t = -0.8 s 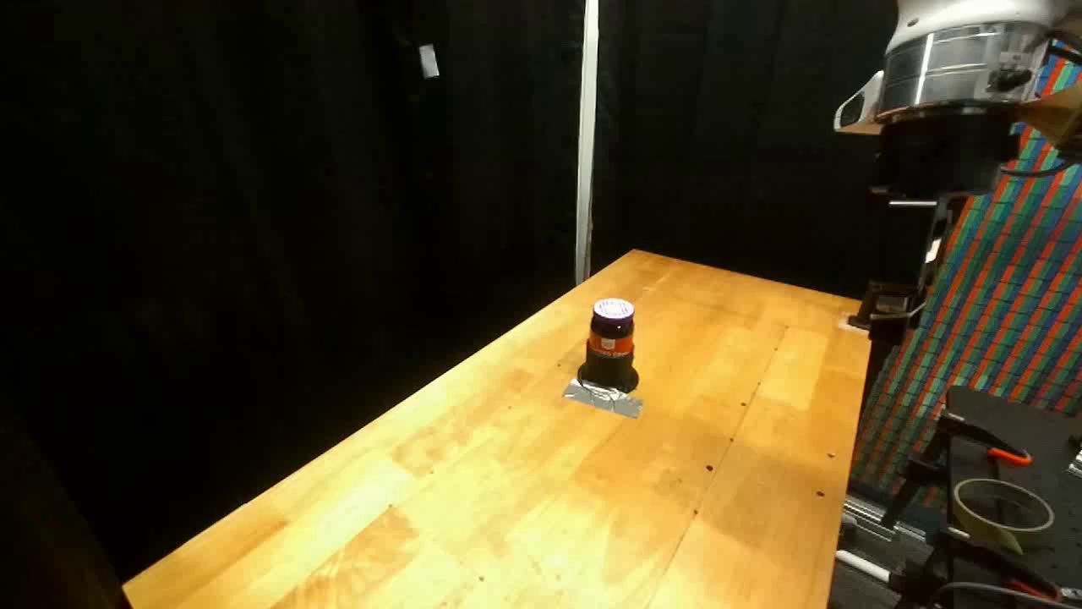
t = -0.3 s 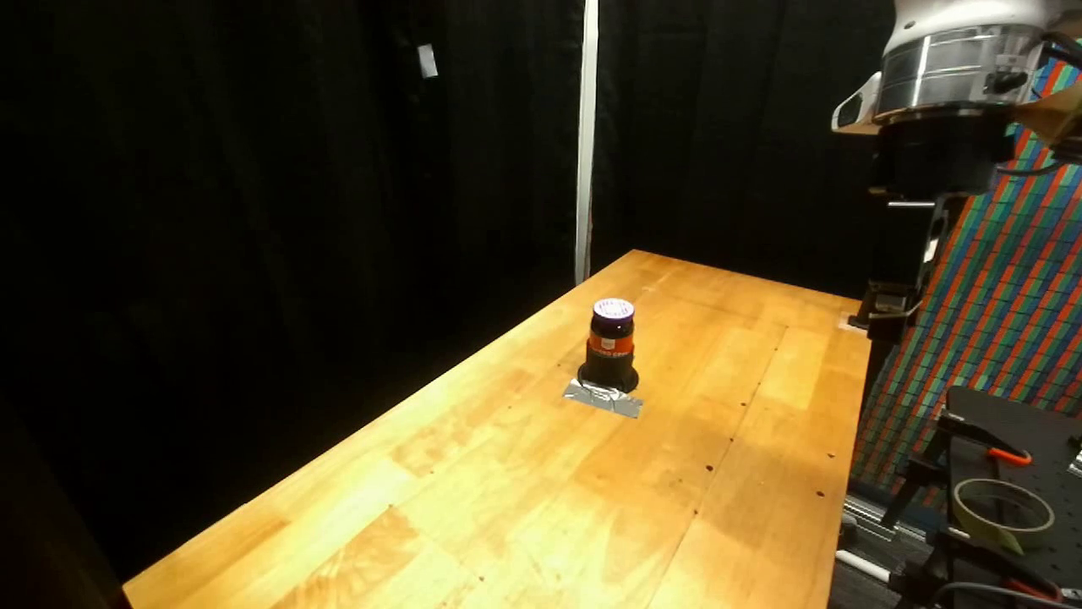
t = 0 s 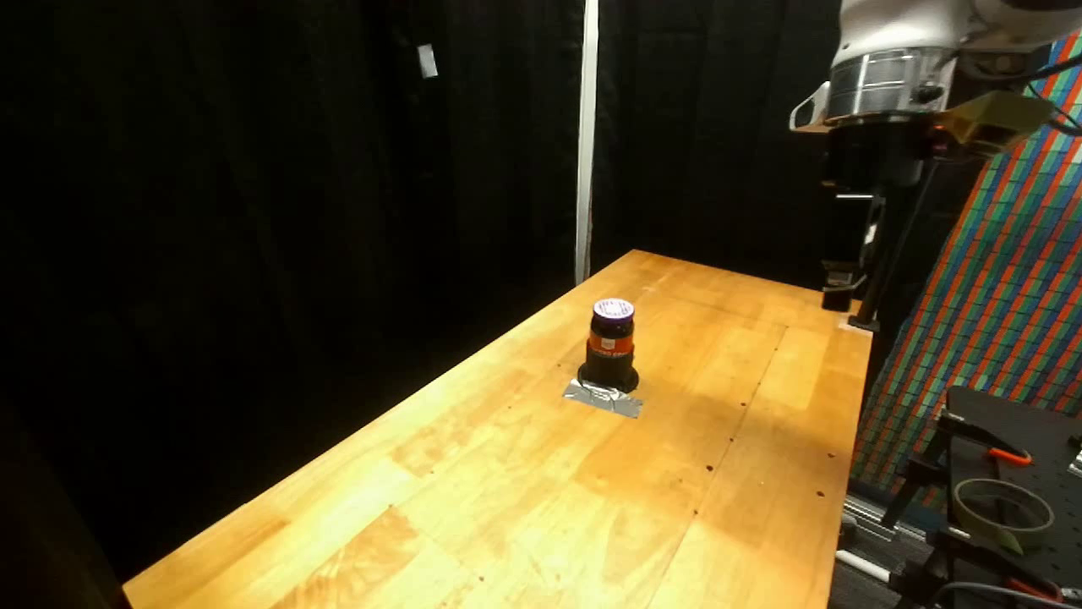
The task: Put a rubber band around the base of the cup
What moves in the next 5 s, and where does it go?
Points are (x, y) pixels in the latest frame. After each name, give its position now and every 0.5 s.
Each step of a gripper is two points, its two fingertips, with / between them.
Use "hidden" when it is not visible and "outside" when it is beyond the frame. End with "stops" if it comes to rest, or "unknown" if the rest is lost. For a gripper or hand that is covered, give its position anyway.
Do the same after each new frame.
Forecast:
rubber band: (833, 315) (734, 292) (660, 305) (605, 316) (596, 319) (601, 320) (604, 321) (600, 323) (595, 327) (591, 330) (603, 326)
gripper: (846, 295)/(835, 310) (740, 278)/(735, 287) (664, 295)/(658, 305) (616, 295)/(605, 310) (607, 296)/(595, 311) (615, 303)/(603, 316) (626, 313)/(616, 325) (610, 314)/(599, 327) (607, 314)/(595, 329) (595, 317)/(583, 333) (617, 314)/(606, 332)

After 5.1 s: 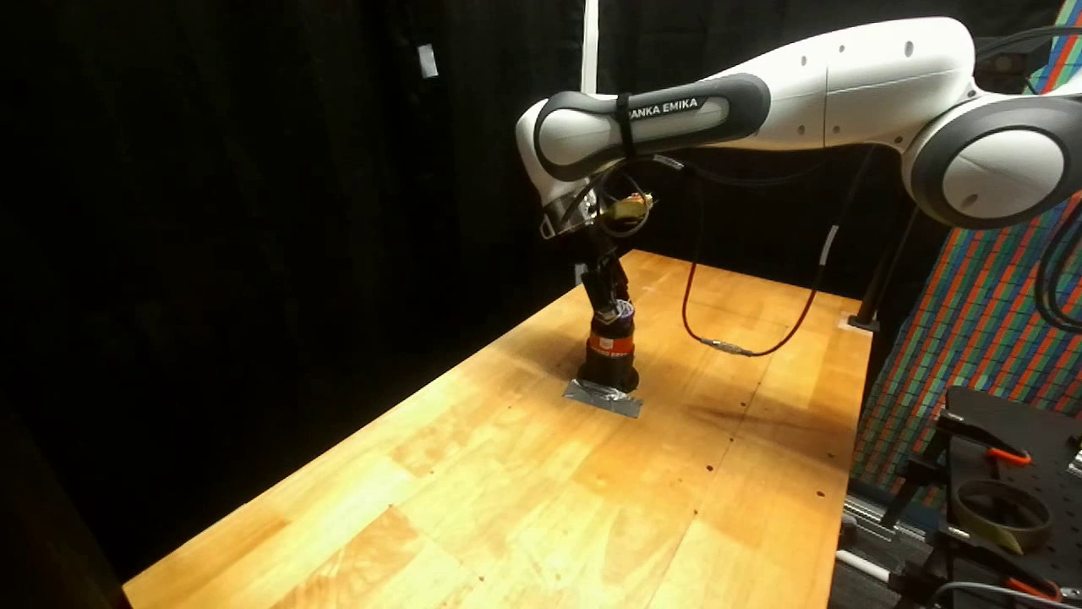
rubber band: (607, 325) (615, 324) (623, 322) (631, 322) (632, 327) (630, 332) (627, 331) (639, 327) (635, 315) (635, 323) (623, 314)
gripper: (629, 312)/(620, 330) (648, 296)/(642, 309) (661, 300)/(660, 309) (670, 319)/(672, 331) (680, 333)/(685, 348) (666, 341)/(669, 356) (654, 347)/(653, 352) (683, 335)/(683, 342) (671, 300)/(670, 306) (674, 332)/(675, 340) (645, 306)/(644, 313)

